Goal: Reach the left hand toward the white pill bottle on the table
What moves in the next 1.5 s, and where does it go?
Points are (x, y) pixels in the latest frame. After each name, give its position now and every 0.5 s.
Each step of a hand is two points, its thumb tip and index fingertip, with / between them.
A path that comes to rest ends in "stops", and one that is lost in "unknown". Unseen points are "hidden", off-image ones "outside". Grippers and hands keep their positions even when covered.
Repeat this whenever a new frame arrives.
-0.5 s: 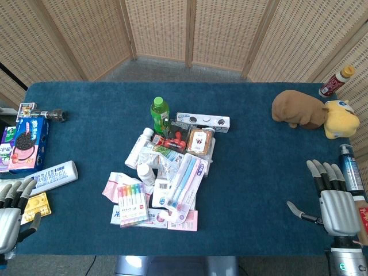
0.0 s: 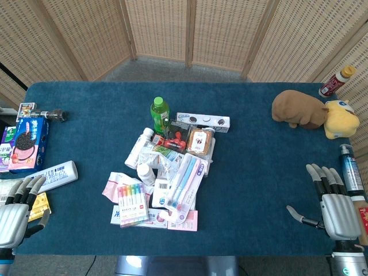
left robot hand: (48, 210)/(44, 177) (92, 192)/(92, 158) (135, 188)/(141, 156) (139, 184)/(154, 164)
right robot hand: (287, 206)/(308, 165) (289, 211)/(309, 169) (300, 215)/(323, 172) (307, 218)/(332, 176)

